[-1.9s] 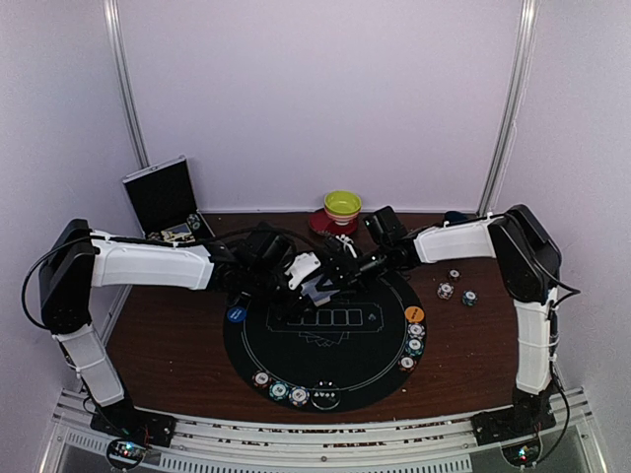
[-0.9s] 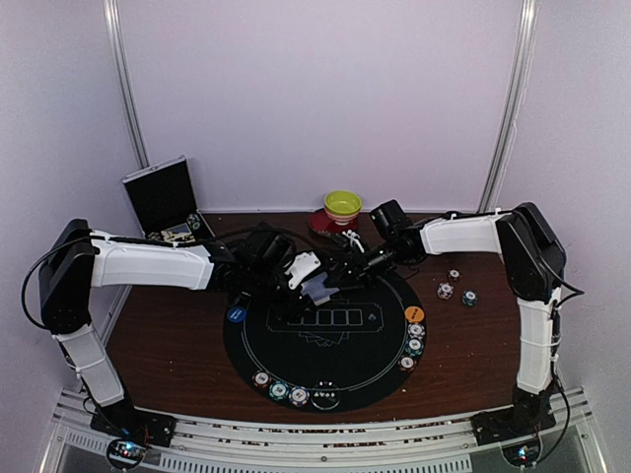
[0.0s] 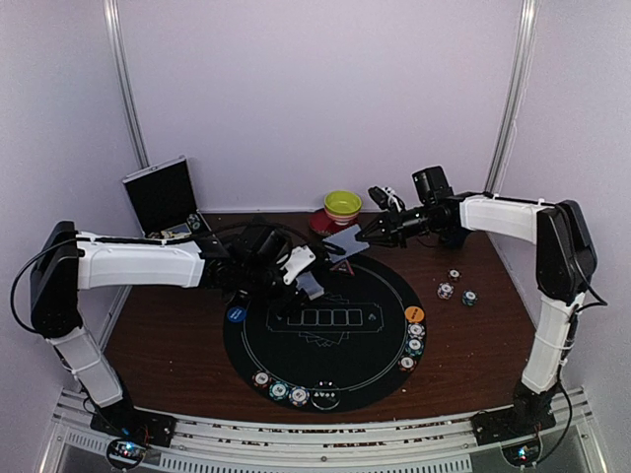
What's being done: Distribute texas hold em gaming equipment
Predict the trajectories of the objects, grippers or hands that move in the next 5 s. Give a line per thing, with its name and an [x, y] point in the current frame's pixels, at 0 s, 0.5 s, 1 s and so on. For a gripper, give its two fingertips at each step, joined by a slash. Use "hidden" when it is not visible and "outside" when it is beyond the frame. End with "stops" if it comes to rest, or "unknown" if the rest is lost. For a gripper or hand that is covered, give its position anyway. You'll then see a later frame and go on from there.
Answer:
deck of blue-backed cards: [308, 286] [281, 277] [262, 268] [256, 261] stops
blue-backed playing card: [345, 243] [318, 279] [284, 308] [256, 334] [248, 334] [248, 331] [254, 319] [254, 317] [250, 321] [249, 323] [254, 323]
robot's left gripper: [295, 287]/[309, 305] [265, 283]/[281, 300] [248, 275]/[264, 290] [240, 266]/[258, 280] stops
robot's right gripper: [355, 240]/[355, 240] [336, 261]/[336, 261] [293, 302]/[293, 302] [267, 330]/[267, 330] [258, 328]/[258, 328] [260, 328]/[260, 328] [268, 314]/[268, 314] [268, 313]/[268, 314] [267, 318]/[267, 318] [257, 322]/[257, 322] [250, 317]/[259, 324]

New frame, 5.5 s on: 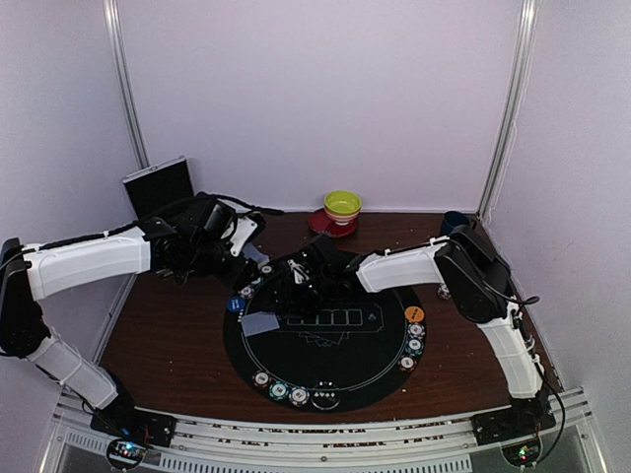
deck of blue-backed cards: [254, 256] [254, 256] [253, 255] [253, 255] [256, 256] [276, 276] [288, 282] [291, 283] [294, 283] [298, 288] [300, 292]
blue-backed playing card: [259, 322] [252, 324] [244, 325] stops
robot's left gripper: [239, 262]/[257, 275] [239, 260]/[257, 274] [239, 260]/[257, 274] [239, 260]/[257, 274] [241, 262]/[258, 275] [261, 282]/[277, 296] [274, 287]/[290, 302] [280, 286]/[295, 302] [284, 286]/[297, 304] [287, 290]/[299, 308] [290, 292]/[301, 311]
robot's right gripper: [263, 310]/[280, 316] [256, 317]/[273, 322] [246, 320]/[263, 324] [251, 319]/[268, 322] [307, 278]/[322, 281] [321, 220]/[330, 229] [308, 246]/[314, 258] [305, 261]/[311, 275] [300, 274]/[305, 287] [291, 282]/[296, 295] [286, 290]/[291, 300]

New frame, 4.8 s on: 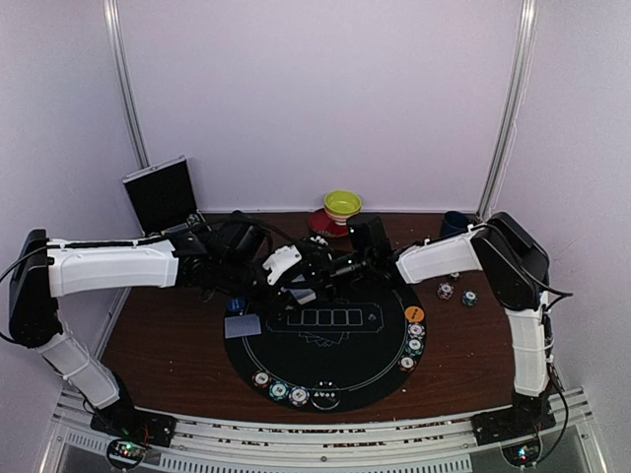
blue-backed playing card: [299, 288] [300, 290] [304, 288] [306, 288] [313, 282] [353, 268] [394, 278] [403, 290] stops
robot's right gripper: [285, 285]/[291, 297] [289, 294]/[294, 302] [299, 290]/[304, 296] [307, 282]/[309, 286] [311, 280]/[311, 280] [359, 252]/[359, 252] [411, 279]/[411, 279] [409, 280]/[409, 280] [410, 284]/[411, 284] [411, 282]/[418, 285] [403, 250]/[416, 253]

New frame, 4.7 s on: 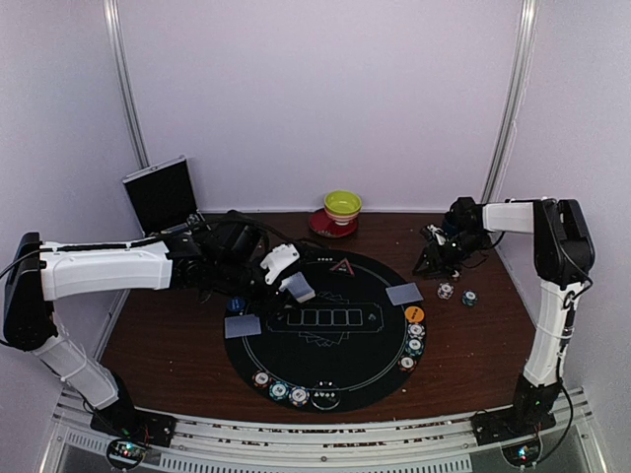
blue-backed playing card: [298, 286] [297, 285] [297, 284] [297, 283] [297, 284] [296, 287] [298, 288] [302, 286] [309, 281] [318, 283] [346, 288]
robot's right gripper: [414, 273]/[423, 276] [363, 248]/[374, 247] [319, 274]/[327, 278] [304, 277]/[311, 284] [292, 286]/[300, 294] [288, 289]/[293, 295] [298, 289]/[302, 293] [304, 285]/[305, 286] [314, 278]/[315, 279] [323, 280]/[323, 280] [352, 267]/[352, 267]

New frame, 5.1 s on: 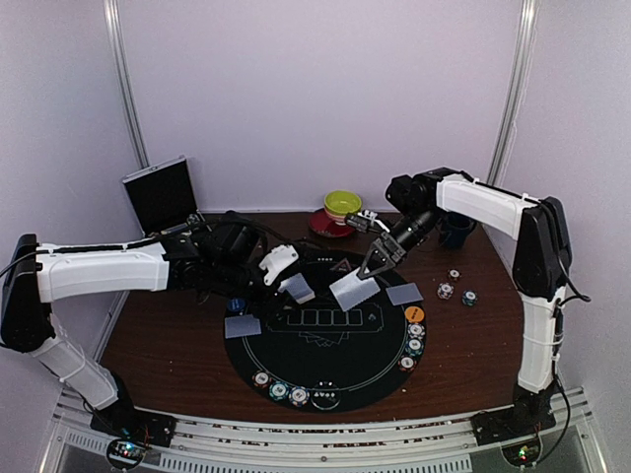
blue-backed playing card: [354, 289] [368, 347] [372, 377] [369, 386] [361, 385] stops
robot's right gripper: [360, 278]/[360, 278] [368, 334]/[368, 334] [370, 370]/[370, 370] [366, 377]/[366, 377] [358, 377]/[356, 373] [355, 375]/[350, 363] [365, 323]/[365, 307] [339, 263]/[347, 260] [304, 260]/[311, 261] [295, 277]/[302, 279] [287, 290]/[295, 292]

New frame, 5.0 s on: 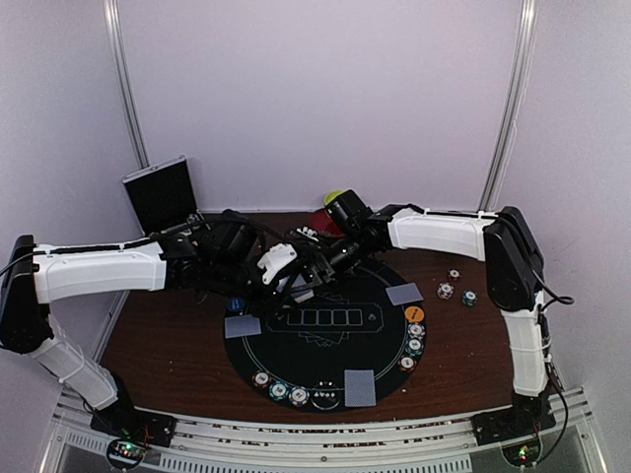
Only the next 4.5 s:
deck of blue-backed cards: [297, 288] [295, 289] [294, 290] [296, 289] [296, 287] [287, 286] [261, 289] [246, 288] stops
blue-backed playing card: [296, 285] [299, 285] [302, 283] [306, 281] [321, 263] [330, 247] [281, 288] [248, 311] [243, 321] [243, 326]
robot's left gripper: [286, 288]/[298, 308] [284, 290]/[296, 310] [282, 290]/[295, 310] [286, 287]/[298, 307] [285, 287]/[298, 307] [280, 282]/[293, 302] [248, 285]/[264, 303] [229, 289]/[248, 307] stops
robot's right gripper: [287, 291]/[295, 293] [293, 289]/[297, 291] [302, 282]/[303, 283] [311, 272]/[313, 275] [319, 267]/[319, 267] [339, 242]/[339, 242] [279, 294]/[279, 294] [260, 302]/[260, 302] [249, 314]/[249, 314] [251, 318]/[255, 320]

